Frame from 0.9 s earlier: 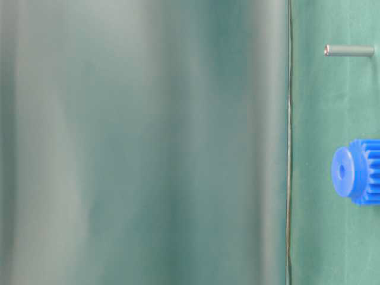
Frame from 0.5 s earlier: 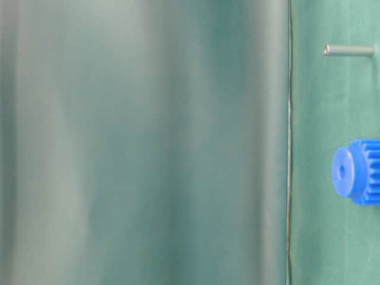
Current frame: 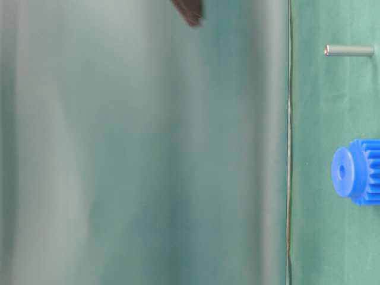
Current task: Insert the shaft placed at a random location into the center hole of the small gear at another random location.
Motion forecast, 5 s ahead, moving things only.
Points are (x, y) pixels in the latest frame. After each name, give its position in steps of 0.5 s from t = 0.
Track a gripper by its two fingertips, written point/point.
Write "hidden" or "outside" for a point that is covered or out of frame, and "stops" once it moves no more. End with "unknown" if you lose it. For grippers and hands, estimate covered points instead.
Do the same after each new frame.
silver metal shaft: (349, 50) (349, 50) (349, 50) (349, 50) (343, 54) (296, 59) (294, 71) (297, 127) (300, 165) (309, 172) (317, 172)
black robot gripper: (195, 25)/(200, 19) (286, 46)/(274, 43) (331, 56)/(313, 55) (333, 57)/(322, 56) (323, 60)/(318, 59) (276, 65)/(273, 63) (274, 77)/(270, 75) (277, 133)/(273, 131) (279, 172)/(276, 168) (288, 179)/(284, 175) (295, 181)/(291, 176)

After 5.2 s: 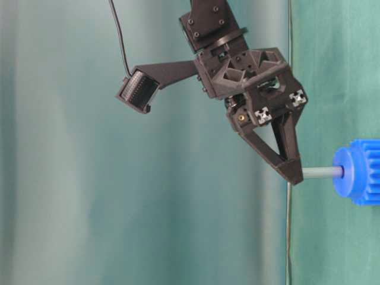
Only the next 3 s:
silver metal shaft: (318, 173) (298, 173) (317, 171) (316, 172) (301, 168) (315, 170) (336, 172)
black robot gripper: (296, 182)/(292, 178) (276, 181)/(272, 176) (295, 180)/(291, 176) (296, 185)/(292, 181) (279, 179)/(276, 175) (293, 179)/(289, 175) (315, 182)/(310, 178)

